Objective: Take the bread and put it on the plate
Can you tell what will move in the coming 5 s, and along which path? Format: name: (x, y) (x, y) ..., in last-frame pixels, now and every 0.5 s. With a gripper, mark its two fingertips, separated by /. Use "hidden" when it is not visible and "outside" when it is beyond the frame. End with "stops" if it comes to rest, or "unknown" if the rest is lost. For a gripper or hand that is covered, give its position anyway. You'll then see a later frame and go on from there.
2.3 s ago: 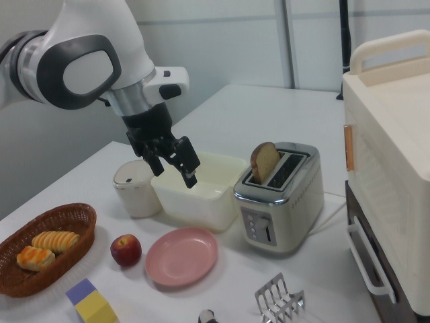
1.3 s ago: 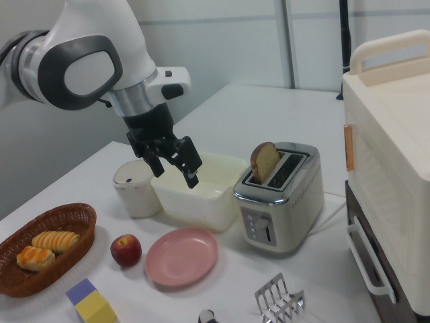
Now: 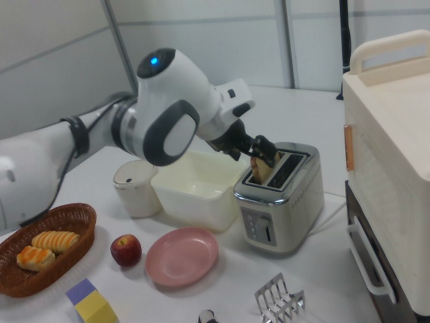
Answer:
slice of bread: (267, 170) (267, 170) (267, 170) (267, 170) (267, 170) (270, 170) (273, 169) (272, 163) (271, 157) (258, 141) (242, 124)
gripper: (273, 163)/(242, 158) (281, 155)/(250, 153) (265, 160)/(234, 161) (273, 164)/(243, 165) (281, 164)/(253, 164) (280, 166)/(261, 166) (271, 166)/(268, 166) (271, 166)/(269, 166) (268, 153)/(265, 154) (252, 129)/(250, 129) (240, 104)/(237, 105)

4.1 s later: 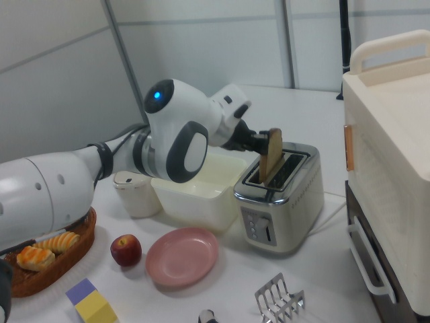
slice of bread: (271, 156) (256, 139) (240, 122) (223, 121) (200, 151) (177, 180) (174, 200) (181, 215) (187, 230) stops
gripper: (267, 150)/(264, 151) (251, 126)/(248, 126) (238, 103)/(236, 104) (206, 107)/(203, 108) (162, 132)/(159, 132) (166, 160)/(163, 160) (177, 189)/(174, 190) (179, 201)/(176, 201) (187, 209)/(184, 210) stops

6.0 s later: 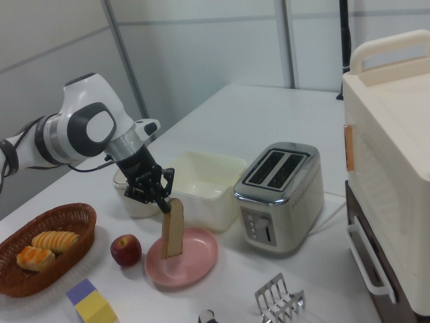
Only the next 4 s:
slice of bread: (173, 229) (168, 228) (164, 227) (169, 230) (179, 235) (186, 244) stops
gripper: (170, 209)/(167, 210) (169, 210)/(167, 211) (160, 208)/(157, 209) (161, 207)/(158, 209) (176, 202)/(149, 211) (191, 194)/(158, 205) (204, 185)/(169, 192) (214, 161)/(174, 152) (200, 159)/(165, 147)

